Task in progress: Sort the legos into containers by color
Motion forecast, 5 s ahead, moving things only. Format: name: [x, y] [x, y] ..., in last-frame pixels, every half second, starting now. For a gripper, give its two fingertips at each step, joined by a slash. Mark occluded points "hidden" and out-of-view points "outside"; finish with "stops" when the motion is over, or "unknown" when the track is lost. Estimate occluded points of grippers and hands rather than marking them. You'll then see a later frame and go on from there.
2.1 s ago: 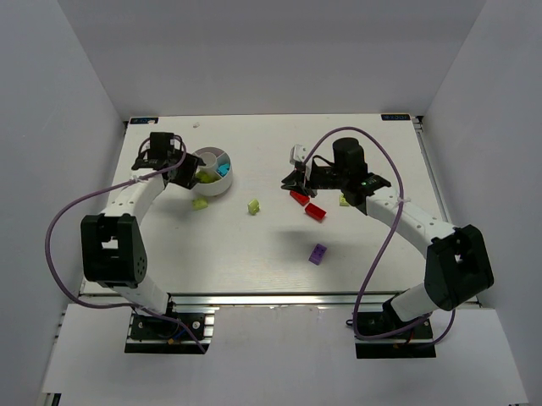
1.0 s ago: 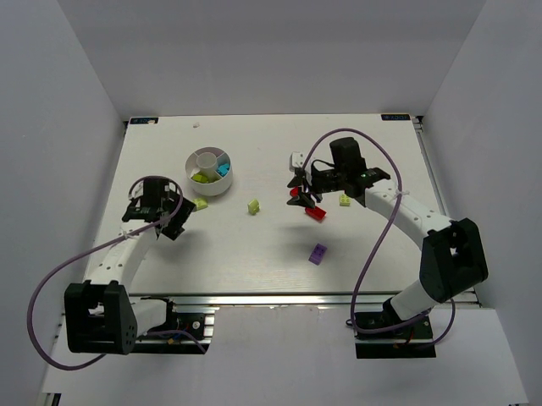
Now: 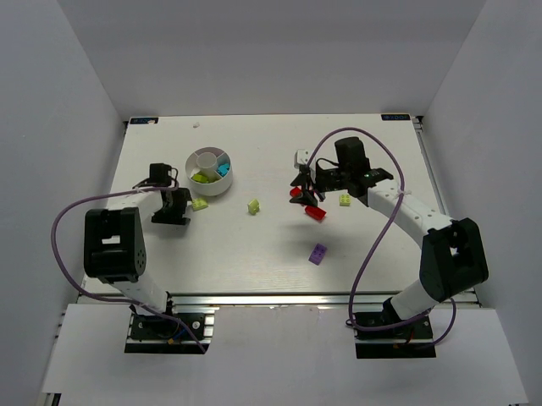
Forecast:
lime green lego brick: [200, 204] [201, 204] [201, 204] [201, 206] [201, 211] [201, 212] [204, 214] [202, 216] [199, 213] [186, 196] [173, 180]
robot's left gripper: [188, 219]/[190, 201] [190, 214]/[192, 196] [197, 217]/[198, 198] [195, 218]/[196, 202] [194, 223]/[195, 207] [197, 225]/[198, 207] [205, 224]/[207, 209] [198, 227]/[201, 211] [195, 227]/[198, 212] [188, 221]/[191, 211] [160, 176]/[166, 167]

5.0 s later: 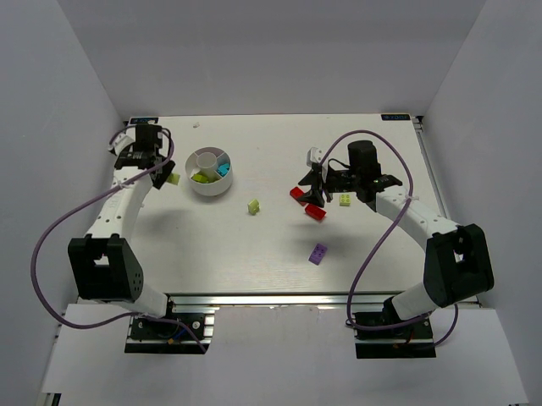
lime green lego brick: [172, 178] [175, 159] [187, 157] [193, 165] [195, 172] [196, 173] [196, 173] [196, 173] [196, 173] hidden hidden
lime green square lego brick: [345, 200] [345, 200] [345, 200] [345, 200] [345, 200] [345, 200] [345, 200] [344, 200] [332, 193] [297, 187] [265, 201]
robot's left gripper: [161, 180]/[167, 171] [165, 160]/[171, 151] [175, 159]/[182, 151] [179, 163]/[188, 151] [168, 163]/[185, 143] [164, 172]/[183, 154] [163, 195]/[182, 178] [163, 199]/[182, 180] [181, 195]/[196, 178] [230, 190]/[243, 179] [239, 191]/[251, 183]
robot's right gripper: [296, 198]/[298, 184] [296, 198]/[298, 184] [296, 198]/[298, 184] [297, 197]/[299, 182] [306, 187]/[317, 167] [330, 183]/[344, 174] [339, 195]/[357, 193] [338, 200]/[352, 199] [330, 197]/[338, 196] [282, 193]/[283, 184] [262, 206]/[261, 195]

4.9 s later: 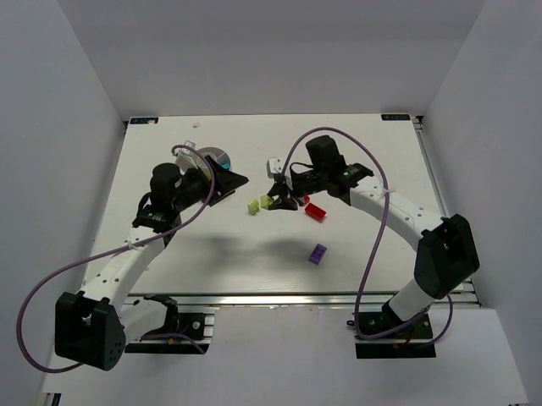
lime green square lego brick: [268, 202] [259, 200] [259, 197] [256, 194] [233, 183] [209, 171] [191, 164] [194, 167] hidden hidden [194, 167]
robot's left gripper: [235, 188]/[247, 179] [244, 196]/[255, 189] [254, 201]/[262, 196] [254, 194]/[259, 193] [189, 161]/[195, 158] [184, 160]/[191, 158] [185, 161]/[194, 158] [185, 158]/[197, 154] [251, 185]/[267, 187] [251, 193]/[268, 199] [248, 198]/[263, 204]
robot's right gripper: [268, 206]/[267, 196] [259, 204]/[258, 194] [258, 203]/[257, 192] [257, 208]/[257, 181] [283, 190]/[283, 189] [284, 191]/[284, 191] [286, 192]/[286, 192] [286, 193]/[286, 192] [291, 196]/[293, 185] [293, 198]/[296, 185] [295, 197]/[298, 184]

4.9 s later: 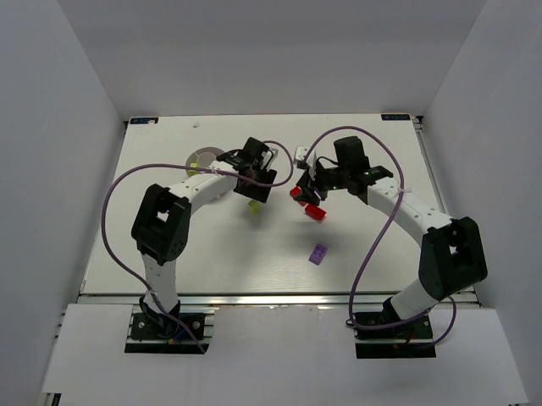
small lime green lego piece: [253, 206] [253, 206] [253, 206] [211, 173] [182, 162] [186, 160] [191, 159] stops
robot's left gripper: [249, 195]/[265, 201] [250, 200]/[260, 204] [252, 204]/[257, 206] [218, 169]/[224, 169] [176, 158]/[181, 155] [183, 152]/[188, 149] [187, 158]/[195, 153] [184, 159]/[195, 152] [153, 142]/[177, 129] [159, 180]/[181, 165] [167, 201]/[186, 185]
robot's right gripper: [294, 198]/[297, 185] [295, 197]/[298, 184] [296, 196]/[299, 184] [296, 197]/[300, 184] [296, 197]/[299, 184] [297, 197]/[300, 184] [297, 198]/[300, 185] [297, 198]/[301, 186] [297, 200]/[306, 180] [304, 220]/[304, 197] [323, 253]/[308, 233]

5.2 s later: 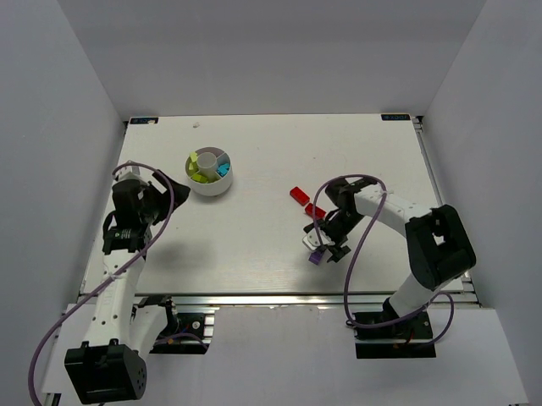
purple lego brick: [318, 254] [318, 255] [297, 224] [269, 205] [263, 200] [256, 194] [245, 178] [220, 143] [210, 138] [206, 147] [203, 151]
robot's left gripper: [169, 203]/[188, 188] [191, 210]/[205, 197] [234, 212]/[245, 204] [250, 210]/[261, 202] [256, 207]/[264, 202] [260, 201]/[263, 199] [245, 178]/[250, 176] [210, 128]/[217, 126] [209, 137]/[215, 136] [203, 145]/[210, 144] [196, 148]/[209, 147]
robot's right gripper: [326, 261]/[309, 244] [326, 260]/[316, 251] [301, 229]/[297, 220] [269, 209]/[268, 199] [264, 207]/[263, 198] [262, 209]/[261, 199] [269, 211]/[270, 185] [287, 192]/[288, 188] [290, 192]/[291, 188] stops

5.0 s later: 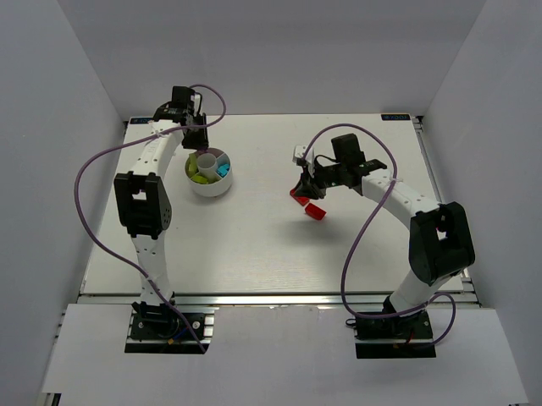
red lego brick: [300, 196] [300, 196] [300, 196] [300, 196] [299, 196] [290, 196] [276, 199] [267, 203] [258, 193] [239, 170] [207, 153]
robot's left gripper: [199, 148]/[207, 147] [192, 148]/[208, 146] [161, 137]/[187, 128] [163, 184]/[186, 171] [185, 196]/[203, 183] [207, 200]/[218, 187] [241, 199]/[251, 188] [255, 202]/[264, 194] [263, 196]/[267, 192] [221, 158]/[226, 155] [200, 154]/[207, 151]
robot's right gripper: [293, 194]/[294, 191] [293, 196]/[296, 185] [303, 201]/[315, 183] [289, 195]/[304, 179] [297, 202]/[306, 192] [296, 205]/[301, 198] [275, 207]/[275, 198] [269, 209]/[268, 200] [269, 211]/[269, 192] [286, 198]/[291, 178] [297, 180]/[297, 180]

